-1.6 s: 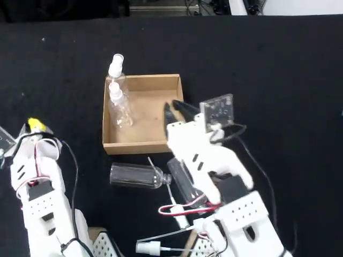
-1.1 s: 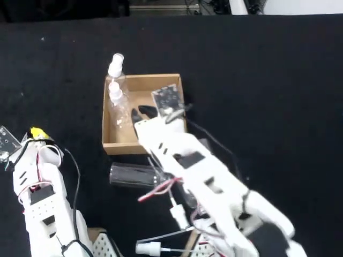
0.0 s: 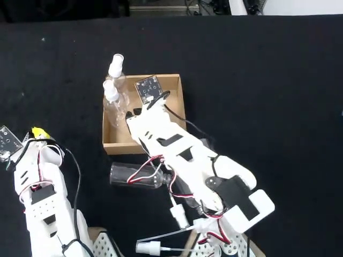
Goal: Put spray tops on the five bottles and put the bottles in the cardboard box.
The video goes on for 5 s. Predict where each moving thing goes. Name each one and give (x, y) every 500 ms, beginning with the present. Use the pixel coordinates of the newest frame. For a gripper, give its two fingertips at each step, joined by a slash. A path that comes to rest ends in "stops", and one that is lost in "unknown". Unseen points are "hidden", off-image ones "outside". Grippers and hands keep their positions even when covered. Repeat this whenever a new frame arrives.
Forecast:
left gripper: (33, 128)/(28, 132) (33, 128)/(28, 132) (33, 128)/(28, 132) (33, 128)/(28, 132) (33, 128)/(28, 132) (33, 128)/(28, 132) (33, 128)/(28, 132) (39, 133)/(33, 136) (66, 151)/(61, 145) (106, 175)/(102, 157) (145, 199)/(143, 168)
right gripper: (128, 112)/(133, 109) (122, 117)/(128, 115) (117, 123)/(122, 120) (112, 122)/(118, 119) (111, 120)/(116, 117) (114, 120)/(120, 117) (118, 117)/(123, 114) (153, 110)/(158, 107) (200, 119)/(205, 118) (239, 140)/(245, 140) (279, 161)/(285, 162)

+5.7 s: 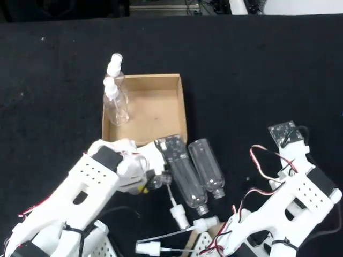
clear plastic bottle: (139, 176) (139, 179) (139, 186) (139, 190) (135, 192) (129, 194) (126, 194) (118, 188) (99, 176) (65, 166) (53, 165)
left gripper: (145, 192)/(141, 166) (142, 202)/(136, 171) (150, 196)/(138, 172) (155, 193)/(139, 172) (151, 197)/(135, 175) (142, 203)/(128, 181) (135, 205)/(123, 185) (128, 194)/(115, 178) (115, 169)/(95, 162) (80, 153)/(56, 154) (60, 147)/(39, 155)
right gripper: (278, 169)/(284, 171) (278, 169)/(284, 171) (278, 169)/(284, 171) (278, 169)/(284, 171) (278, 169)/(284, 171) (278, 169)/(284, 171) (278, 169)/(284, 171) (274, 169)/(280, 171) (264, 169)/(270, 170) (244, 166)/(251, 165) (198, 187)/(203, 181)

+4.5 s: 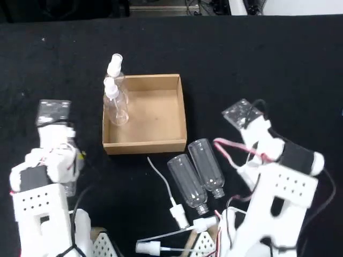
clear plastic bottle: (65, 166) (53, 165) (45, 164) stops
white spray top with tube: (173, 202) (173, 202) (173, 202) (173, 202) (173, 203) (173, 203) (172, 203) (161, 203) (161, 201) (205, 179) (248, 171)
clear plastic bottle: (188, 183) hidden hidden hidden (193, 182) (195, 181) (195, 181) (195, 181) (195, 181) (194, 179) (190, 183)
left gripper: (80, 153)/(56, 154) (60, 147)/(39, 155) (48, 144)/(29, 156) stops
right gripper: (244, 166)/(251, 165) (198, 187)/(203, 181) (168, 203)/(174, 192) (165, 212)/(176, 197) (169, 214)/(183, 199) (165, 216)/(182, 200) (165, 214)/(177, 203) (164, 211)/(170, 202) (163, 208)/(169, 200) (200, 187)/(209, 181) (249, 165)/(258, 165)

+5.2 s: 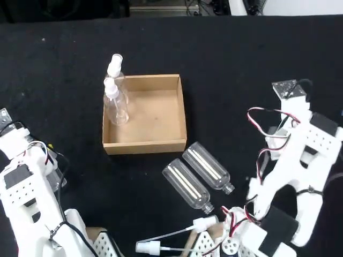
clear plastic bottle: (45, 164) (45, 164) (45, 164) (45, 164) (46, 165) (46, 165) (46, 165) (46, 165) (46, 165) (44, 163) (37, 151)
white spray top with tube: (262, 172) (261, 172) (260, 172) (261, 173) (275, 175) (279, 177) (279, 182) (279, 185) (278, 185) (278, 179) (281, 135)
left gripper: (48, 145)/(29, 157) (48, 145)/(29, 157) (48, 145)/(29, 157) (48, 145)/(29, 157) (49, 146)/(30, 158) (49, 146)/(31, 158) (49, 146)/(31, 158) (49, 146)/(31, 158) (49, 146)/(31, 158) (47, 143)/(28, 155) (42, 131)/(21, 143)
right gripper: (267, 156)/(277, 160) (262, 169)/(273, 173) (256, 176)/(268, 179) (254, 176)/(265, 182) (263, 178)/(268, 169) (265, 181)/(268, 169) (265, 185)/(267, 172) (263, 187)/(268, 175) (263, 186)/(267, 174) (263, 176)/(270, 165) (268, 123)/(279, 117)

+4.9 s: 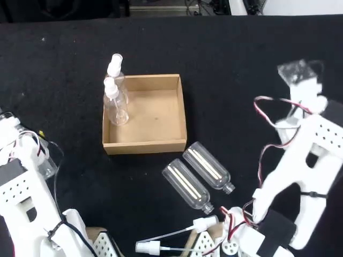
clear plastic bottle: (35, 153) (43, 143) (50, 135) (52, 131) (50, 126) (46, 126) (44, 124) (61, 116) (87, 112) (111, 115) (117, 117)
white spray top with tube: (290, 141) (244, 108) (189, 81) (133, 66) (108, 58) (108, 61) (103, 57) (115, 44) (125, 34) (123, 33) (120, 34)
left gripper: (40, 132)/(19, 145) (52, 127)/(27, 137) (61, 124)/(35, 131) (65, 120)/(38, 126) (61, 112)/(36, 120) (58, 112)/(32, 120) (56, 109)/(29, 118) (74, 102)/(46, 109) (103, 100)/(73, 103) (129, 105)/(98, 104) (137, 107)/(106, 106)
right gripper: (278, 131)/(288, 125) (231, 92)/(244, 86) (174, 67)/(191, 59) (114, 59)/(137, 47) (88, 51)/(110, 38) (87, 54)/(110, 41) (81, 49)/(104, 37) (96, 32)/(121, 22) (108, 18)/(134, 10) (107, 15)/(133, 9) (105, 17)/(130, 12)

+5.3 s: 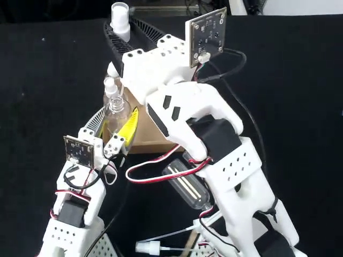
clear plastic bottle: (117, 117) (117, 117) (117, 117) (117, 117) (117, 117) hidden (117, 117) (82, 121) (37, 126) (1, 130) hidden
white spray top with tube: (121, 37) (118, 39) (121, 40) (124, 44) (115, 62) (111, 87) (116, 95) hidden hidden hidden hidden
left gripper: (137, 107)/(106, 106) (137, 107)/(106, 106) (137, 108)/(106, 106) (137, 108)/(106, 106) (136, 110)/(105, 107) (135, 110)/(104, 108) (136, 108)/(105, 106) (95, 107)/(73, 115) (42, 106)/(32, 126) (0, 106)/(0, 135) outside
right gripper: (106, 22)/(131, 18) (102, 25)/(128, 19) (105, 26)/(132, 20) (109, 30)/(136, 24) (99, 53)/(123, 45) (119, 76)/(138, 67) (181, 66)/(192, 62) (197, 79)/(206, 76) (203, 97)/(210, 95) (207, 111)/(213, 110) (207, 111)/(213, 110)

